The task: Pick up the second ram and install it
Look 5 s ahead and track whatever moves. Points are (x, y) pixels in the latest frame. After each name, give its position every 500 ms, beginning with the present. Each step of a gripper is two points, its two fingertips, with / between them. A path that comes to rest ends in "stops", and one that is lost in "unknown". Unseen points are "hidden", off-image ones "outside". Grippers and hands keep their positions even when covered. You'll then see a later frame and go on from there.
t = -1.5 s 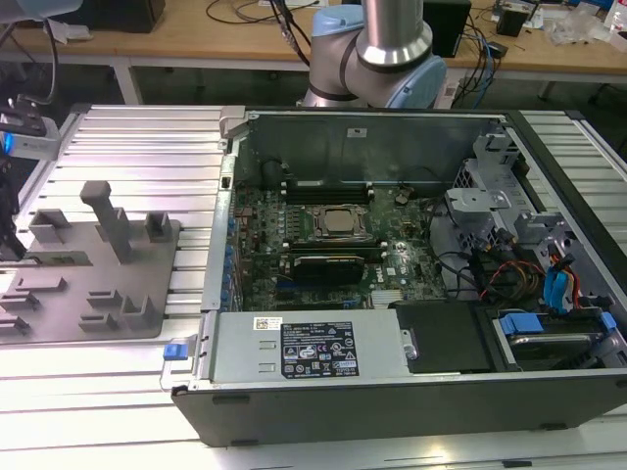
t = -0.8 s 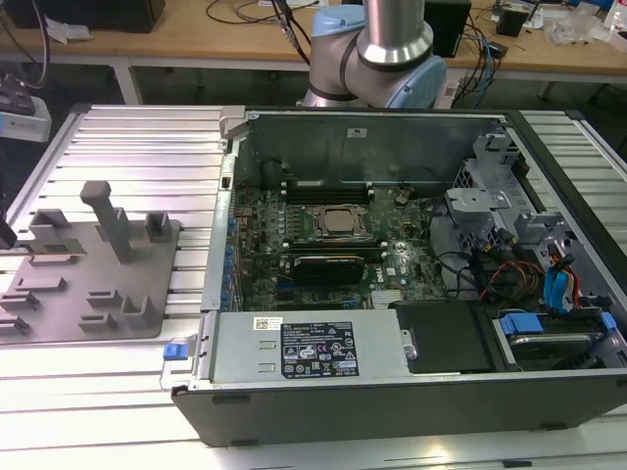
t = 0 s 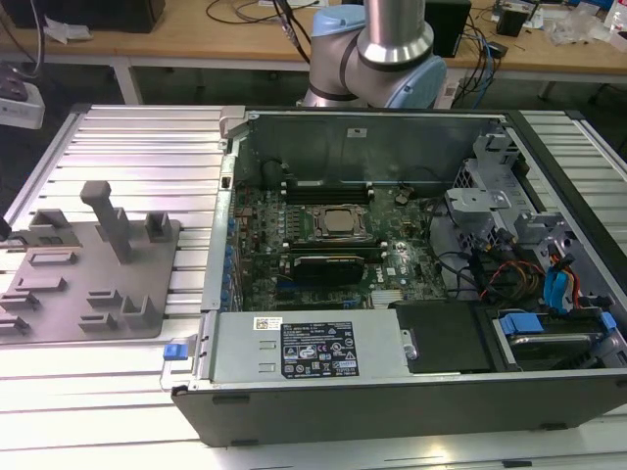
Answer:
green RAM stick: (26, 239) (24, 231) (21, 223) (18, 215) (16, 209) (14, 201) (12, 195) (12, 193) (12, 190) (13, 187) (14, 186)

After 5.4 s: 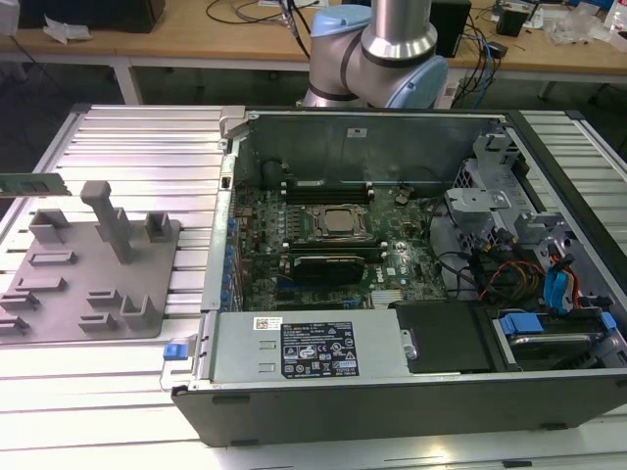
green RAM stick: (17, 185) (20, 185) (27, 185) (36, 185) (47, 185) (63, 185) (84, 185) (109, 185) (139, 185) (170, 185) (202, 184)
gripper: outside outside outside outside (12, 196)/(12, 196) (33, 196)/(33, 196) (59, 197)/(59, 197) (89, 197)/(89, 197) (119, 197)/(119, 197) (147, 197)/(147, 197) (183, 197)/(183, 197)

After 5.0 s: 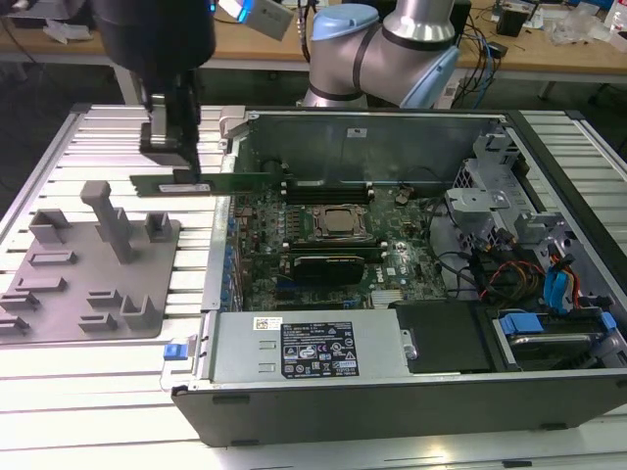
green RAM stick: (202, 184) (238, 184) (272, 184) (301, 184) (327, 184) (334, 187) (337, 189) (336, 192) (335, 192) (333, 186) (332, 180)
gripper: (183, 197)/(183, 197) (211, 197)/(211, 197) (251, 197)/(251, 197) (281, 197)/(281, 197) (309, 197)/(309, 197) (319, 197)/(319, 197) (318, 206)/(318, 206) (316, 208)/(316, 208) (316, 206)/(316, 206) (315, 201)/(315, 201) (314, 191)/(314, 191)

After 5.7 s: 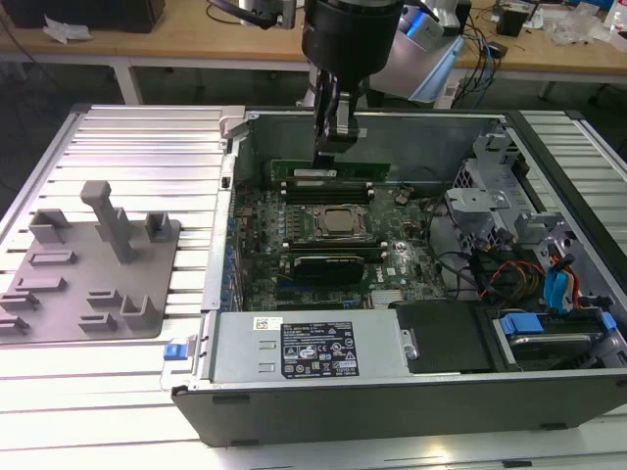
green RAM stick: (330, 171) (329, 166) (329, 162) (328, 160) (328, 165) (332, 170) (334, 176) (334, 183) (334, 186) stops
gripper: (312, 182)/(312, 182) (312, 176)/(312, 176) (311, 171)/(311, 171) (311, 170)/(311, 170) (310, 177)/(310, 177) (315, 182)/(315, 182) (317, 189)/(317, 189) (317, 194)/(317, 194) stops

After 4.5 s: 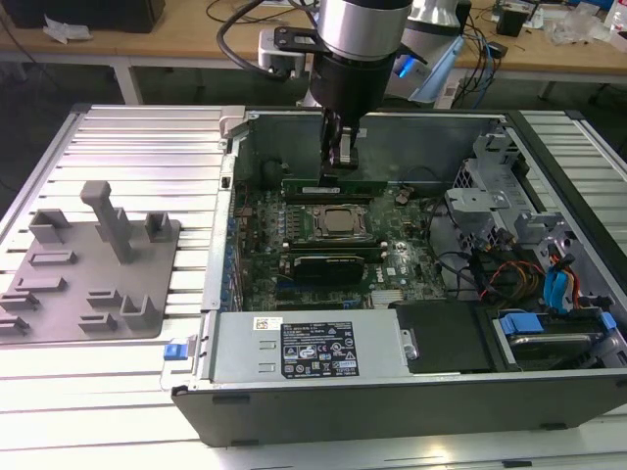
green RAM stick: (334, 188) (334, 188) (334, 190) (333, 196) (332, 203) (332, 208) (332, 210) (331, 217) (339, 222) (342, 227) (339, 230)
gripper: (317, 199)/(317, 199) (317, 199)/(317, 199) (317, 201)/(317, 201) (316, 209)/(316, 209) (315, 217)/(315, 217) (315, 219)/(315, 219) (315, 222)/(315, 222) (314, 227)/(314, 227) (325, 235)/(325, 235) (326, 240)/(326, 240) (323, 242)/(323, 242)

